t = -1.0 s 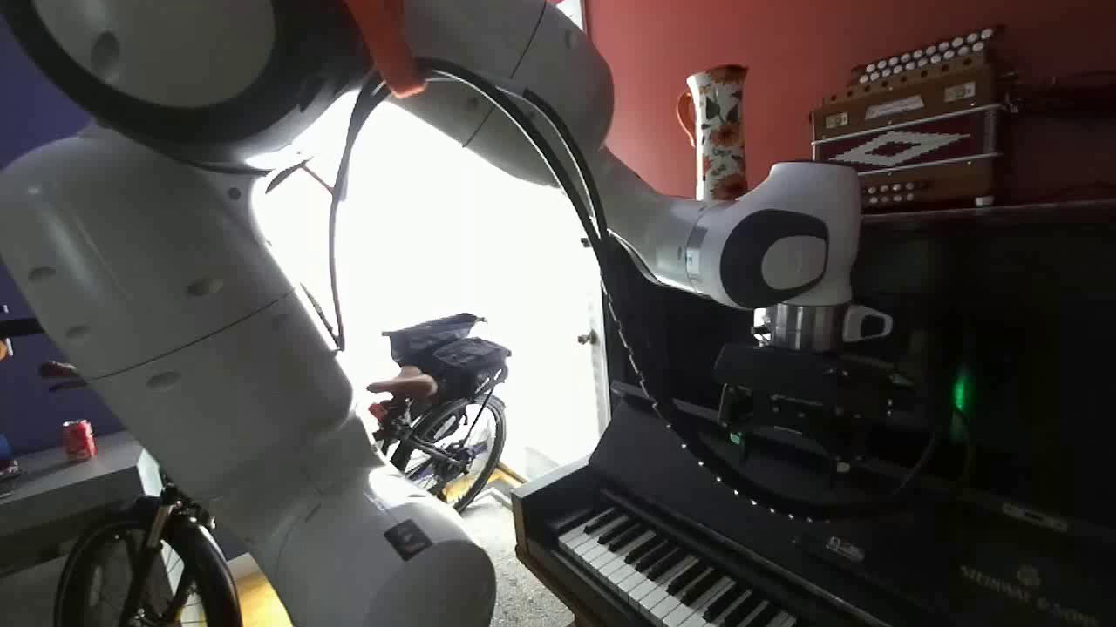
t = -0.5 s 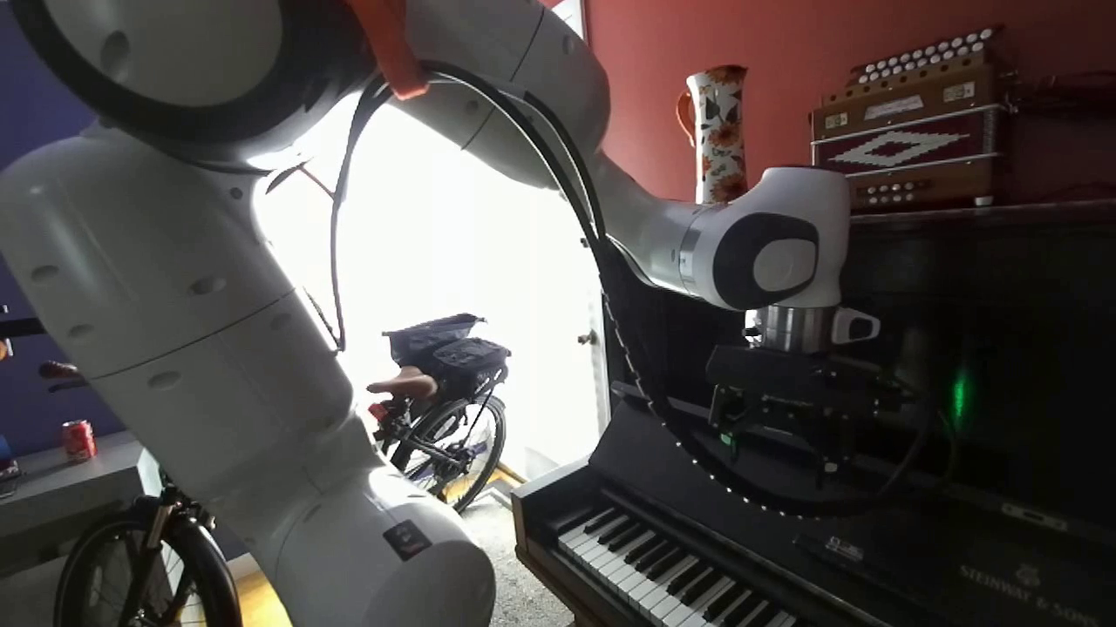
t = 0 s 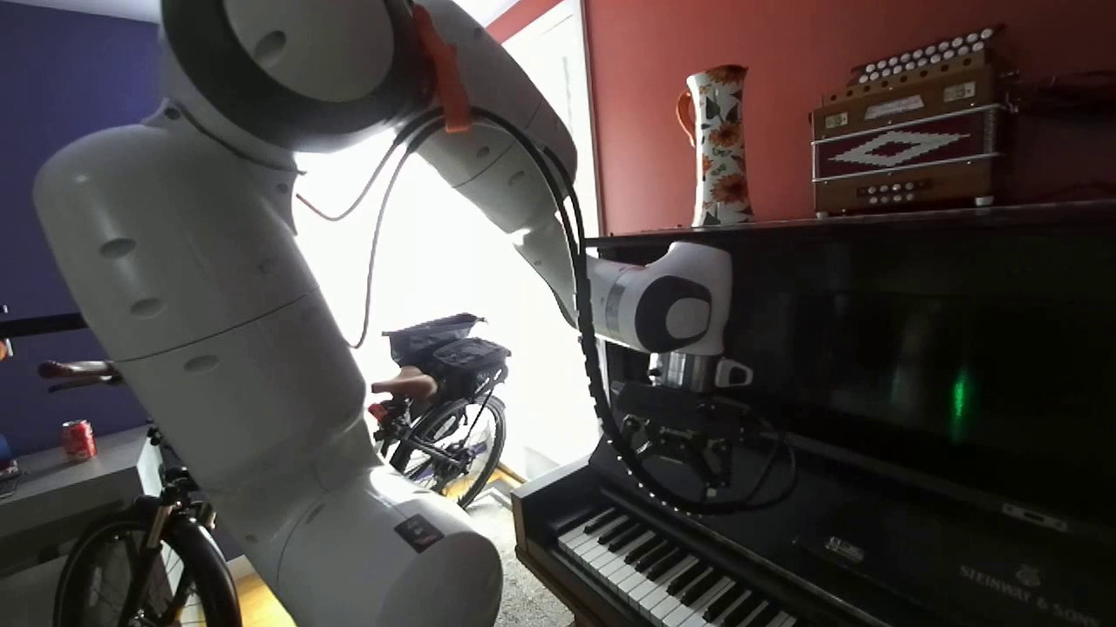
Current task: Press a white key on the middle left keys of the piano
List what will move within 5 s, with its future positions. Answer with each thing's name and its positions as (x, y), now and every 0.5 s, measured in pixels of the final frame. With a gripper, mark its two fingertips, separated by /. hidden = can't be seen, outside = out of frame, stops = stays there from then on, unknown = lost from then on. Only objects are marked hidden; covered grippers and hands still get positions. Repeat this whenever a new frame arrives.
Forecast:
gripper: (706, 510)/(643, 491) (655, 535)/(597, 517) (652, 534)/(595, 517) (649, 555)/(608, 542) (635, 571)/(626, 568) (633, 582)/(632, 582) (641, 592)/(641, 591) (642, 597)/(641, 597) (641, 599)/(641, 598) (642, 598)/(641, 597) (649, 582)/(649, 581)

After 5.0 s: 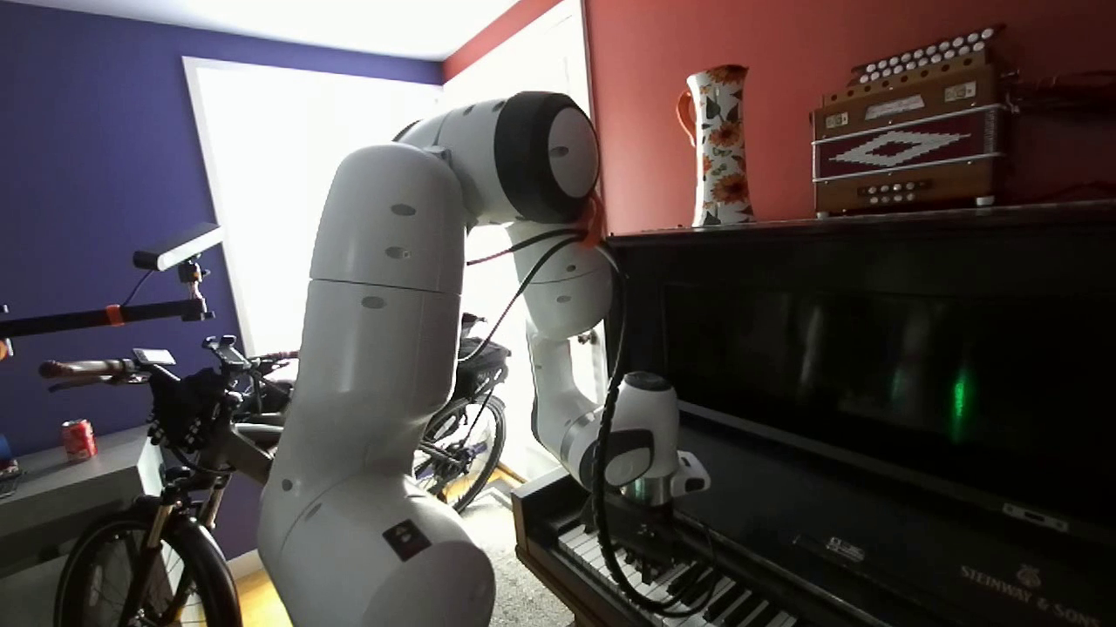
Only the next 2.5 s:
gripper: (649, 582)/(649, 581) (659, 571)/(643, 564) (667, 557)/(623, 540) (665, 523)/(612, 509) (655, 485)/(602, 473) (652, 463)/(599, 454)

